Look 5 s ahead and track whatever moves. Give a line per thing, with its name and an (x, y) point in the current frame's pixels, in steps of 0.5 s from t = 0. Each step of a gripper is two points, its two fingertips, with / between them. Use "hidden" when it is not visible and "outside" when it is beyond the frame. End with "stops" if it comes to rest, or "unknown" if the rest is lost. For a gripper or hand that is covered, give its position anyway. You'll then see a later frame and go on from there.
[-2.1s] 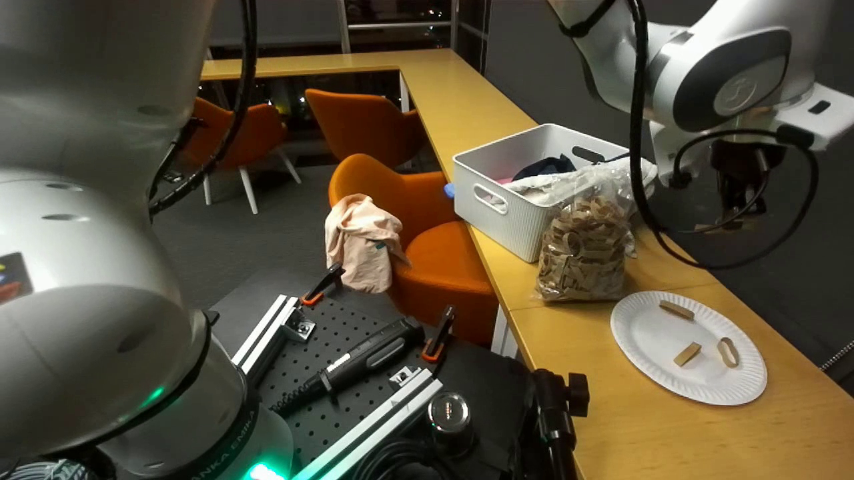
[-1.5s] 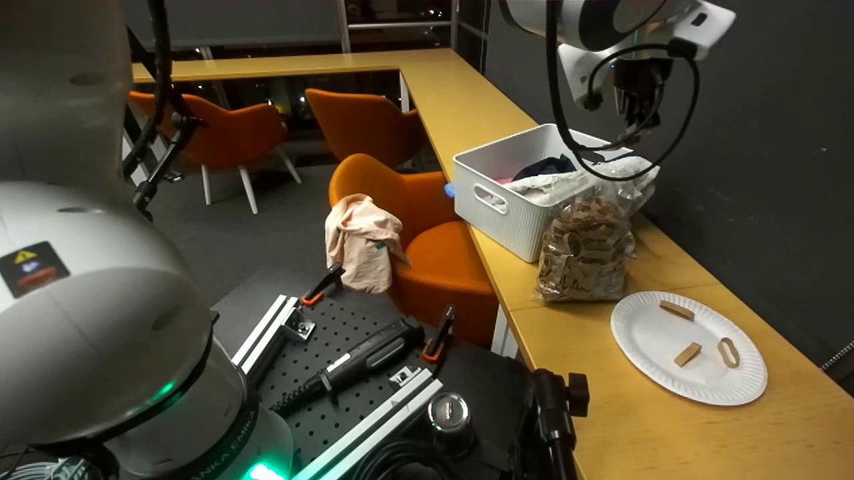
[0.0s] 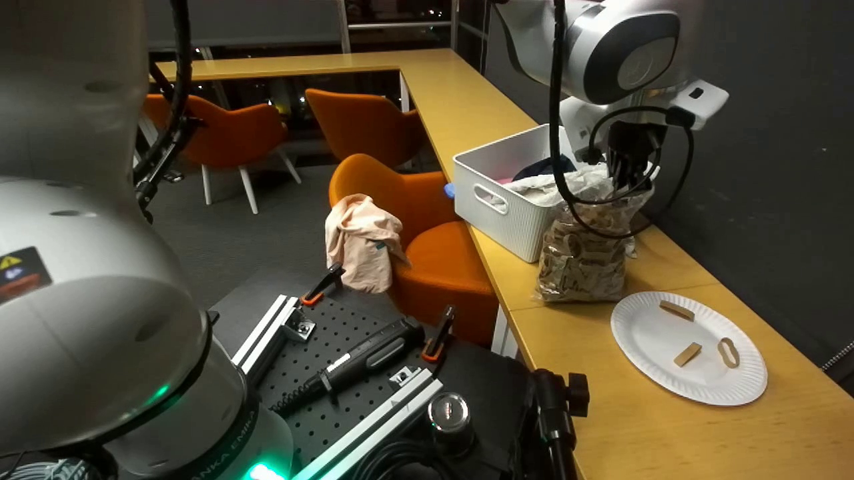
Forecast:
gripper: (619, 206)/(618, 205) (610, 203)/(609, 203) (609, 197)/(603, 185) (653, 191)/(636, 157) (751, 265)/(723, 220) (739, 335)/(712, 287) (685, 342)/(667, 299) (684, 347)/(668, 306) (673, 344)/(657, 305) (662, 346)/(652, 319) (649, 346)/(647, 342)

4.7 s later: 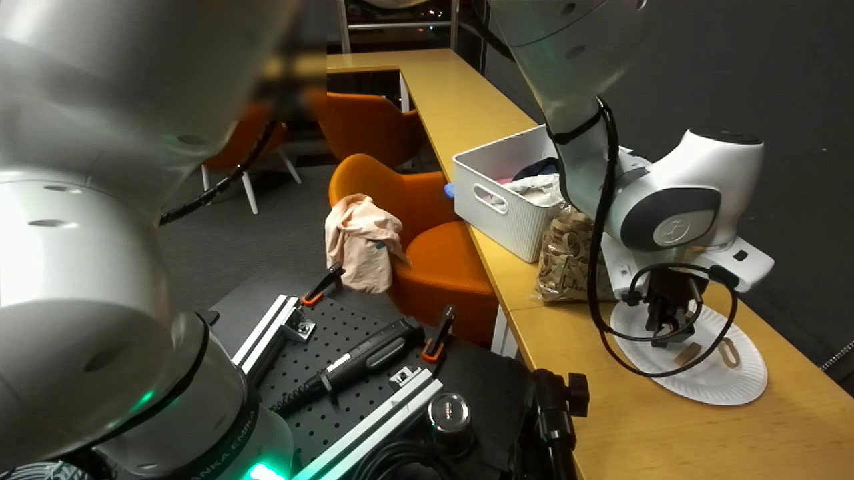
white paper plate: (689, 348) (690, 349) (692, 354) (673, 358) (646, 361) stops
tan rubber band: (687, 353) (688, 354) (692, 360) (671, 364) (639, 365) (635, 365) (635, 365) (635, 365) (636, 364) (633, 361) (627, 357)
tan rubber band: (729, 352) (730, 352) (731, 354) (713, 361) (687, 369) stops
gripper: (658, 345)/(652, 329) (646, 347)/(646, 347) (653, 359)/(653, 358) (632, 356)/(632, 356) (601, 354)/(601, 353) (608, 350)/(603, 337) (648, 333)/(635, 300) (683, 358)/(667, 320) (667, 366)/(653, 329) (655, 355)/(645, 319) (646, 346)/(638, 314)

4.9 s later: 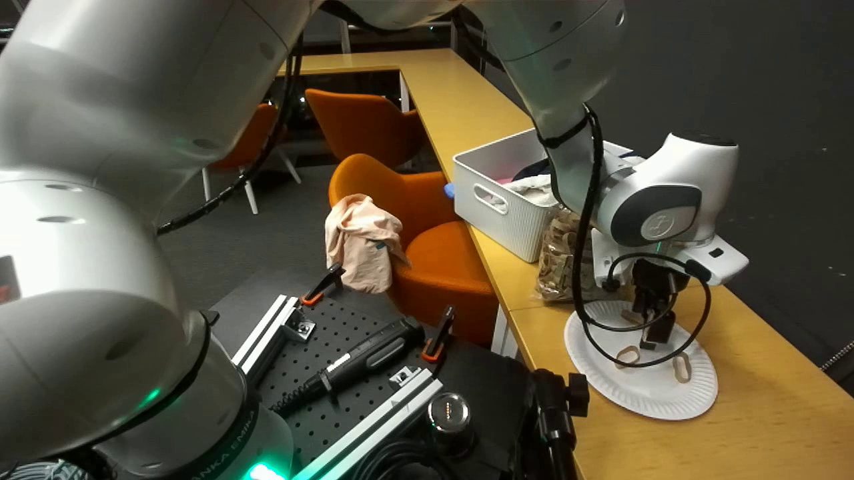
tan rubber band: (638, 320) (641, 320) (653, 320) (677, 337) (678, 351) (669, 361) (669, 362) (667, 363) (668, 365) (666, 366) (651, 360)
tan rubber band: (682, 368) (682, 370) (679, 375) (679, 375) (679, 375) (684, 377) (685, 379) (680, 378) (675, 374) (668, 369) (654, 363)
gripper: (646, 346)/(638, 312) (649, 343)/(646, 328) (657, 330)/(657, 330) (694, 348)/(694, 348) (690, 366)/(690, 365) (685, 379)/(683, 367) (680, 390)/(674, 357) (676, 393)/(671, 363) (672, 385)/(671, 376) (668, 372)/(668, 370) (668, 360)/(668, 359)

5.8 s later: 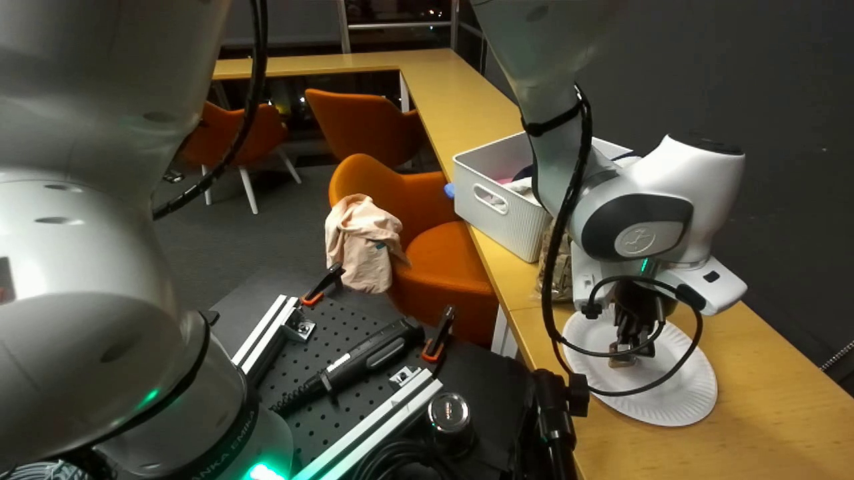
tan rubber band: (627, 352) (626, 354) (625, 358) (619, 366) (620, 363) (649, 336) (688, 299) (692, 226) (640, 162) (598, 154) (599, 185)
tan rubber band: (621, 357) (619, 358) (620, 361) (615, 368) (616, 365) (645, 338) (684, 302) (687, 229) (636, 165) (595, 156) (595, 187)
tan rubber band: (631, 353) (628, 355) (628, 360) (622, 368) (623, 365) (651, 337) (690, 301) (694, 228) (643, 163) (601, 156) (602, 186)
gripper: (621, 358)/(620, 356) (619, 363)/(616, 348) (619, 367)/(615, 349) (613, 377)/(610, 360) (611, 371)/(611, 369) (623, 364)/(622, 362) (673, 322)/(672, 320) (701, 234)/(700, 232) (638, 167)/(637, 165) (589, 159)/(588, 158) (601, 187)/(600, 186)

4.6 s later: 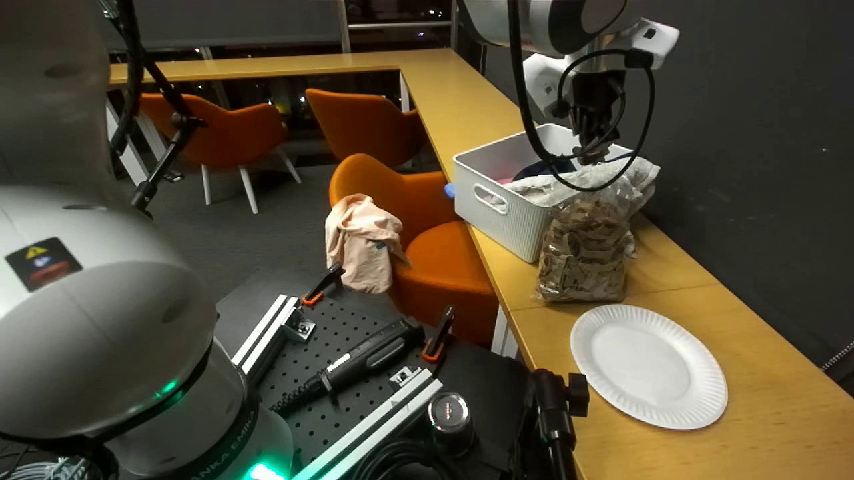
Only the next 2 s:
tan rubber band: (592, 156) (601, 192) (601, 201) stops
tan rubber band: (588, 157) (597, 195) (597, 204) stops
tan rubber band: (595, 157) (604, 194) (603, 202) stops
gripper: (589, 163)/(588, 161) (602, 193)/(601, 192) (600, 203)/(599, 202) (607, 205)/(596, 190) (620, 182)/(599, 153)

